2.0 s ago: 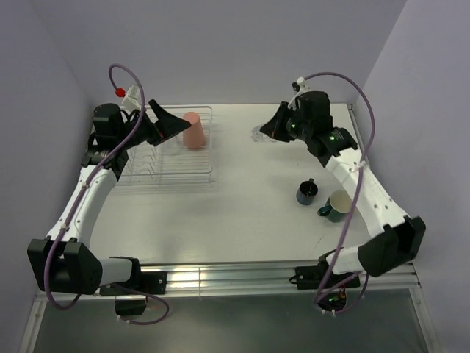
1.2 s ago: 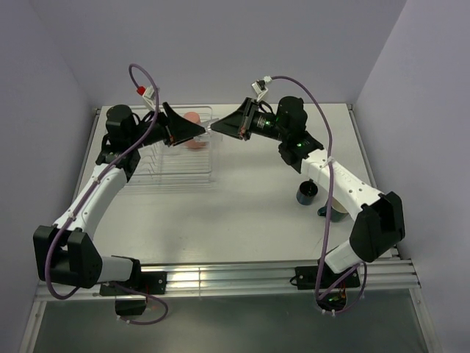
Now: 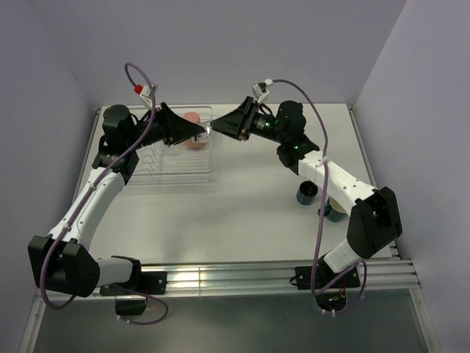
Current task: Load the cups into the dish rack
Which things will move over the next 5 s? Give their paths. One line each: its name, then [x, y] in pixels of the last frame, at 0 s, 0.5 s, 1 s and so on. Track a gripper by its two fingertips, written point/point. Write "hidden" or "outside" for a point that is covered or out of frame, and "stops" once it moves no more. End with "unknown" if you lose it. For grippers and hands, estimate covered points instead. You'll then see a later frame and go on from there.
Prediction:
clear glass tumbler: [205, 130] [166, 127] [127, 124] [122, 128] [121, 134] [120, 139] [120, 141] [120, 141] [120, 141] hidden [120, 141]
robot's left gripper: [199, 131]/[203, 128] [151, 106]/[160, 102] [117, 125]/[129, 117] [108, 123]/[120, 116] [113, 137]/[125, 130] [116, 144]/[127, 138] [113, 145]/[129, 136] [112, 144]/[130, 135] [108, 137]/[126, 126] [134, 124]/[156, 115] [166, 150]/[187, 146]
robot's right gripper: [212, 122]/[213, 126] [238, 119]/[243, 124] [246, 130]/[254, 134] [248, 137]/[256, 139] [248, 140]/[256, 142] [248, 141]/[256, 143] [249, 142]/[257, 144] [250, 141]/[258, 143] [256, 144]/[265, 146] [288, 153]/[302, 157] [301, 178]/[312, 182]

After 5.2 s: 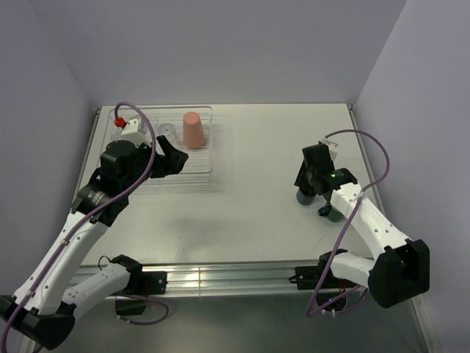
small blue mug: [307, 193] [306, 193] [304, 193] [242, 146] [219, 144] [216, 143] [200, 140] [154, 144] [120, 148] [115, 147] [115, 148]
robot's left gripper: [165, 157]/[186, 154] [166, 169]/[186, 167] [172, 171]/[192, 170] [199, 158]/[214, 157] [214, 145]/[219, 146] [215, 147]/[218, 147] [201, 147]/[209, 147] [140, 134]/[158, 127] [109, 163]/[125, 152] [103, 153]/[120, 143] [101, 155]/[119, 146]
robot's right gripper: [301, 182]/[311, 185] [297, 187]/[305, 190] [299, 188]/[299, 188] [244, 141]/[244, 141] [222, 136]/[222, 136] [220, 136]/[220, 136] [225, 133]/[226, 136] [244, 134]/[249, 137] [249, 139]/[256, 142] stops

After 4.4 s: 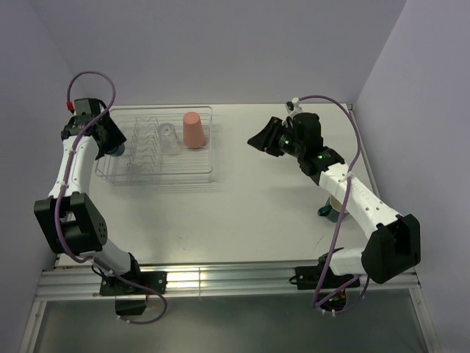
small blue mug: [115, 146] [115, 147] [115, 148] [120, 141] [157, 138] [172, 146] [174, 154] [174, 157] [171, 157] stops
robot's left gripper: [104, 154]/[120, 143] [101, 155]/[119, 146] [104, 155]/[122, 146] [109, 148]/[127, 139] [147, 142]/[166, 136] [161, 150]/[180, 145] [165, 161]/[182, 156] [164, 160]/[181, 157] [161, 161]/[178, 158] stops
robot's right gripper: [249, 141]/[255, 143] [249, 143]/[256, 145] [249, 143]/[255, 145] [249, 143]/[256, 145] [263, 141]/[270, 144] [285, 136]/[293, 140] [287, 138]/[295, 143] [286, 143]/[294, 147] [284, 144]/[292, 148] stops

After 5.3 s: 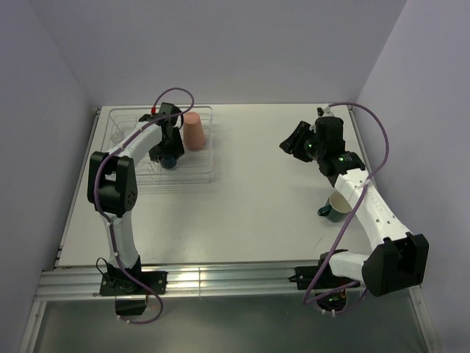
large green mug: [337, 207] [337, 207] [337, 207] [337, 207] [337, 207] [337, 207] [337, 207] [337, 207] [337, 207] [333, 200] [293, 148]
robot's left gripper: [158, 161]/[176, 158] [157, 161]/[176, 158] [156, 161]/[175, 157] [154, 156]/[174, 152] [152, 149]/[173, 144] [182, 145]/[204, 143] [188, 152]/[210, 152] [189, 152]/[211, 153] [189, 152]/[211, 152] [190, 153]/[212, 154] [186, 134]/[199, 128]
robot's right gripper: [281, 145]/[289, 149] [281, 145]/[289, 149] [281, 146]/[289, 149] [281, 146]/[289, 149] [287, 149]/[295, 153] [321, 160]/[330, 166] [337, 178]/[346, 187] [335, 184]/[344, 192] [330, 190]/[338, 198] [334, 193]/[334, 193] [295, 137]/[295, 137]

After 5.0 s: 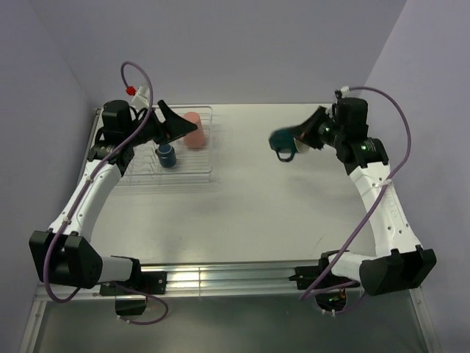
large green mug: [289, 142] [238, 112] [228, 112] [222, 112] [217, 115] [214, 119] [211, 123] [202, 123] [187, 130] [187, 138] [189, 143]
robot's left gripper: [185, 133]/[197, 126] [198, 119]/[198, 112] [206, 119]/[206, 111] [210, 116]/[208, 109] [212, 117]/[210, 110] [210, 122]/[211, 114] [206, 126]/[209, 117] [194, 125]/[200, 116] [170, 128]/[187, 119] [173, 137]/[194, 132] [175, 139]/[196, 135]
robot's right gripper: [291, 132]/[291, 132] [249, 102]/[249, 102] [240, 103]/[240, 103] [234, 103]/[234, 103] [228, 107]/[228, 107] [226, 111]/[226, 111] [224, 112]/[226, 115] [227, 115]/[231, 118] [241, 121]/[245, 125] [246, 127]/[251, 130] [248, 131]/[253, 133]

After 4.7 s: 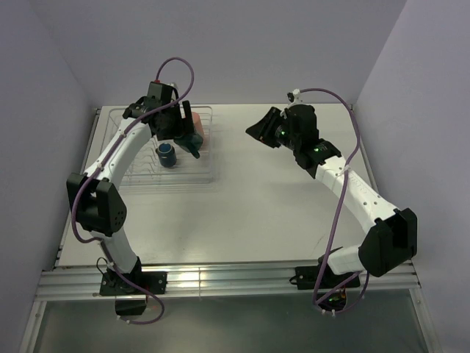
large green mug: [188, 140] [189, 145] [190, 149] [191, 153] [191, 154] [191, 154] [191, 154] [191, 152] stops
robot's left gripper: [174, 137]/[195, 132] [176, 141]/[197, 138] [178, 146]/[199, 143] [179, 148]/[200, 146] [179, 149]/[200, 148] [179, 150]/[200, 148] [179, 149]/[200, 148] [180, 147]/[201, 145] stops
robot's right gripper: [247, 130]/[253, 133] [248, 135]/[253, 137] [247, 137]/[252, 139] stops

